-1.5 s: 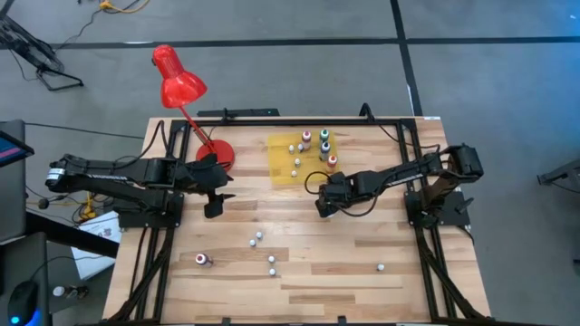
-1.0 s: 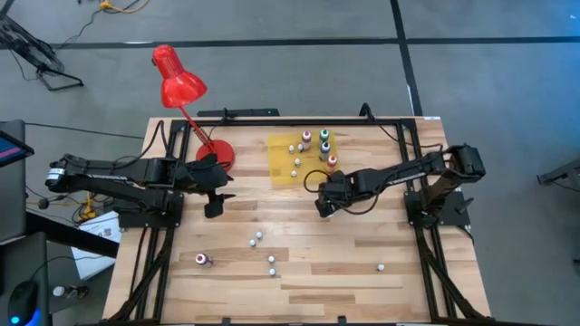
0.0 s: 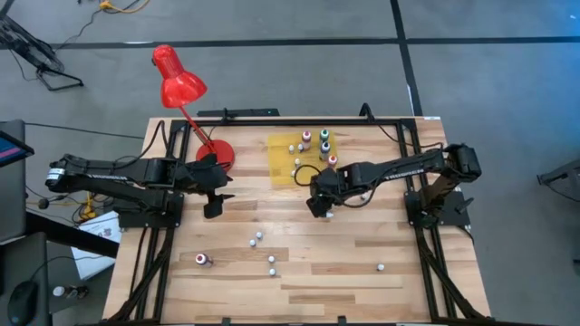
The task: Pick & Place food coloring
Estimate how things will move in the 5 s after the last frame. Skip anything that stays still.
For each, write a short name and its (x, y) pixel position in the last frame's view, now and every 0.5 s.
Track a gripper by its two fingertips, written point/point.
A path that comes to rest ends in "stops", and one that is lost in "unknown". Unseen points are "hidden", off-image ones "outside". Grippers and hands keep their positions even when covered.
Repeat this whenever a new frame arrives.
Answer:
robot's right gripper: (321, 204)/(330, 198) (323, 207)/(330, 202) (324, 209)/(329, 205) (325, 207)/(327, 206) (320, 200)/(321, 198) (307, 162)/(309, 160) (305, 169)/(307, 167) (303, 172)/(304, 170) (301, 176)/(302, 174) (300, 177)/(304, 172) (308, 163)/(313, 157)

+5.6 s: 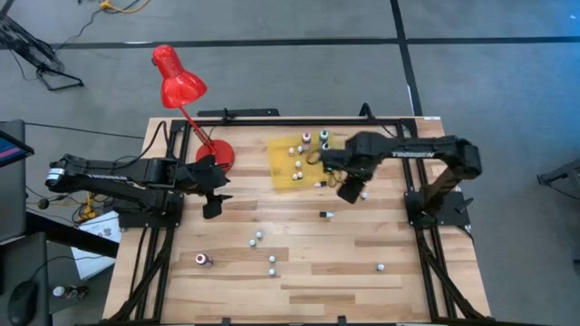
robot's right gripper: (358, 185)/(362, 179) (360, 198)/(367, 194) (357, 195)/(368, 190) (360, 199)/(367, 196) (362, 197)/(366, 196) (362, 196)/(363, 196) (355, 194)/(364, 191) (359, 197)/(364, 194) (355, 196)/(360, 193) (346, 192)/(355, 188) (344, 185)/(350, 181)

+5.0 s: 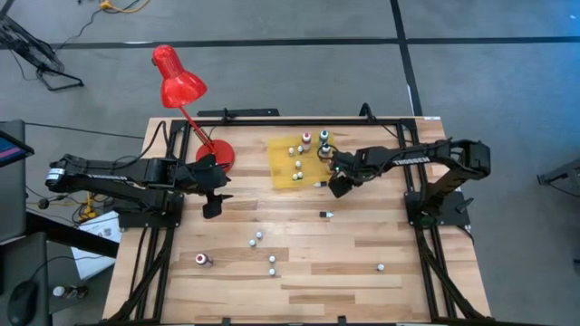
robot's left gripper: (231, 181)/(233, 196) (231, 181)/(233, 196) (231, 182)/(232, 196) (231, 182)/(232, 196) (229, 182)/(230, 197) (230, 182)/(231, 197) (248, 190)/(244, 206) (275, 207)/(268, 223) (283, 204)/(277, 219) (280, 212)/(275, 223) (278, 216)/(276, 220)
robot's right gripper: (344, 185)/(350, 181) (343, 188)/(349, 184) (343, 193)/(349, 189) (343, 190)/(350, 187) (341, 190)/(348, 188) (345, 191)/(347, 190) (322, 206)/(324, 205) (289, 209)/(290, 207) (278, 218)/(278, 216) stops

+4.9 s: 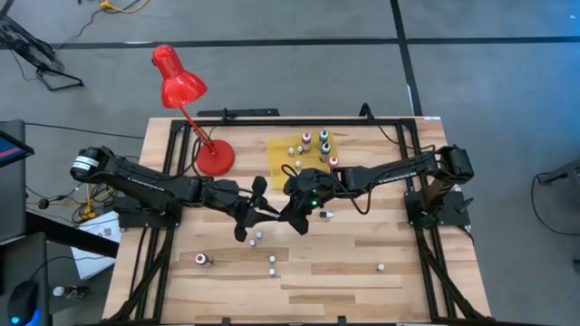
small white-capped food coloring bottle: (277, 216) (277, 216) (278, 217) (278, 217) (278, 218) (278, 218) (278, 218) (278, 214) (282, 182) hidden hidden
robot's left gripper: (278, 216)/(276, 220) (277, 216)/(275, 221) (277, 214)/(273, 222) (279, 213)/(276, 219) (278, 216)/(277, 220) (278, 216)/(276, 220) (277, 219)/(276, 221) (277, 218)/(275, 221) (281, 178)/(281, 182) (277, 154)/(277, 157) (276, 153)/(276, 156)
robot's right gripper: (278, 218)/(278, 216) (279, 220)/(279, 217) (279, 221)/(279, 219) (280, 221)/(281, 219) (280, 221)/(281, 219) (280, 221)/(281, 219) (280, 220)/(281, 218) (287, 206)/(288, 198) (311, 177)/(313, 167) (320, 174)/(324, 164) (322, 165)/(327, 154)

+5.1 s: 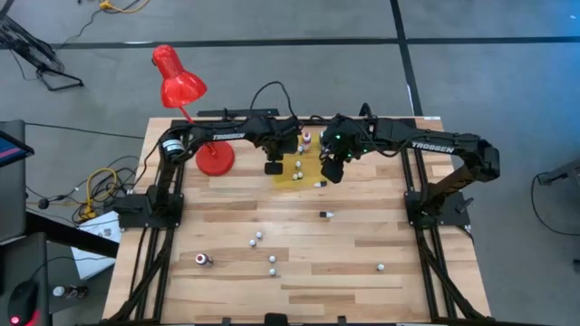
robot's left gripper: (279, 153)/(279, 156) (279, 155)/(279, 158) (276, 151)/(275, 154) (276, 144)/(276, 152) (280, 144)/(280, 153) (271, 183)/(273, 192) (252, 211)/(252, 221) (250, 232)/(249, 242) (255, 235)/(254, 245) stops
robot's right gripper: (322, 164)/(327, 154) (324, 165)/(328, 155) (325, 166)/(330, 156) (326, 167)/(330, 156) (333, 170)/(337, 159) (342, 174)/(343, 162) (347, 177)/(349, 166) (340, 180)/(344, 170) (339, 184)/(343, 173) (334, 188)/(337, 177) (333, 189)/(336, 177)

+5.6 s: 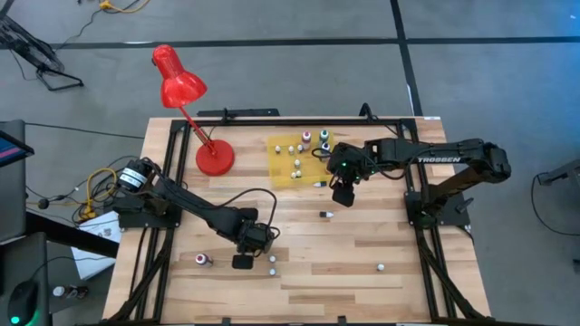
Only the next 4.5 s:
robot's left gripper: (252, 242)/(252, 245) (253, 224)/(253, 228) (274, 168)/(275, 172) (278, 160)/(279, 163) (278, 161)/(278, 164) (276, 157)/(277, 160) (276, 156)/(277, 159) (274, 151)/(276, 159) (278, 171)/(280, 178) (261, 216)/(260, 226)
robot's right gripper: (332, 188)/(335, 177) (336, 187)/(339, 176) (345, 182)/(348, 171) stops

